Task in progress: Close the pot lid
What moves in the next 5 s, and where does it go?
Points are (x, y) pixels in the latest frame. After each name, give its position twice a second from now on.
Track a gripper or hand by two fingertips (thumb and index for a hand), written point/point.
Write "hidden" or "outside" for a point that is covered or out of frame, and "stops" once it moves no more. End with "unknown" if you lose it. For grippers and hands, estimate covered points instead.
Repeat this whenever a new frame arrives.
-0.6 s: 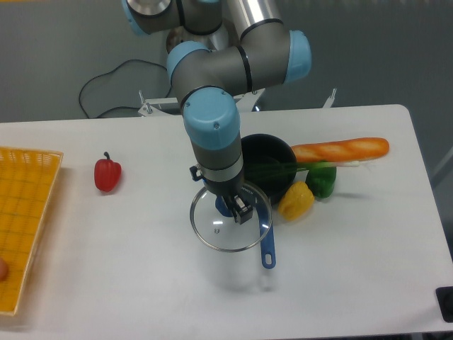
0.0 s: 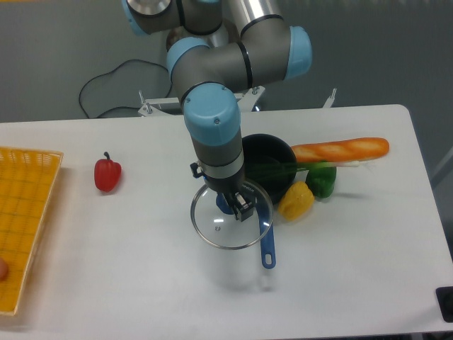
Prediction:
glass lid with blue knob: (231, 213) (244, 200) (256, 188) (265, 180) (269, 174) (265, 163) (260, 157) (258, 156) (258, 155) (260, 154) (263, 153)
gripper: (239, 214)/(225, 195) (245, 203)/(232, 184) (256, 190)/(245, 170) (267, 186)/(258, 165) (271, 181)/(263, 159) (266, 170)/(259, 148) (260, 163)/(254, 142) (258, 163)/(252, 142) (258, 162)/(252, 141) (259, 161)/(253, 140) (262, 160)/(256, 139)

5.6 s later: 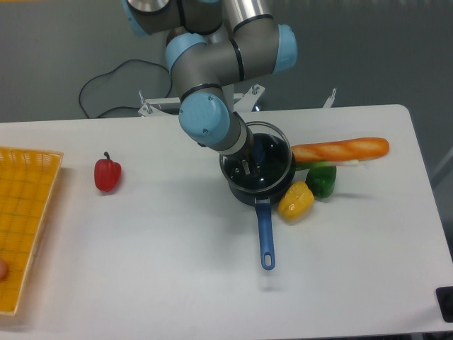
dark pot with blue handle: (261, 180) (253, 178) (252, 178) (252, 178) (252, 177) (252, 177) (252, 177) (252, 177) (252, 177) (249, 177) (243, 178)
green onion: (304, 166) (293, 149) (290, 148) (289, 148) (288, 147) (287, 147) (287, 147) (287, 147) (287, 147) (286, 151) (286, 160)
human hand: outside outside outside outside outside outside outside outside outside (275, 267)/(284, 259) (247, 254)/(259, 251)
gripper: (258, 164)/(251, 143) (252, 164)/(246, 143) (254, 163)/(248, 142) (252, 161)/(246, 141) (251, 162)/(245, 141) (252, 165)/(244, 140) (253, 166)/(245, 140) (262, 177)/(249, 142) (285, 177)/(265, 144) (331, 176)/(303, 147) (346, 163)/(317, 136)

